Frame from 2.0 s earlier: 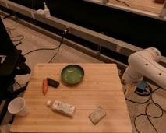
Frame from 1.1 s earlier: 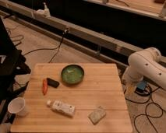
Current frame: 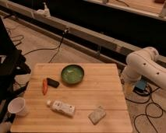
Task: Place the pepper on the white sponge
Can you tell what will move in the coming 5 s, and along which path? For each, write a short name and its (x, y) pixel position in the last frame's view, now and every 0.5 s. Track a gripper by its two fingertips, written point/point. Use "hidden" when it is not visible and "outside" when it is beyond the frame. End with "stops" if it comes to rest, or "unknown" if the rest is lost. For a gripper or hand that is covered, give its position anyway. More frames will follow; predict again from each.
robot's right gripper: (125, 93)/(121, 78) (120, 91)/(115, 76) (105, 87)/(99, 73) (83, 92)/(72, 80) (80, 94)/(68, 83) (78, 90)/(66, 81) (60, 89)/(48, 82) (50, 89)/(37, 83) (52, 89)/(39, 85) (52, 89)/(39, 86) (51, 90)/(41, 87)

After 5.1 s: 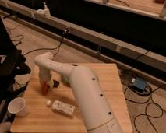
red pepper: (45, 86) (46, 86) (48, 82) (56, 86) (66, 94) (74, 100) (75, 100) (87, 103) (97, 107) (99, 110) (98, 113)
robot's right gripper: (50, 89)/(42, 87) (47, 85)/(46, 85) (50, 82)/(50, 82) (59, 84)/(58, 83) (70, 92)/(70, 92) (76, 100)/(76, 99) (78, 100)/(77, 99) (90, 104)/(90, 103) (100, 110)/(100, 107) (103, 119)/(101, 106) (102, 121)/(100, 105)

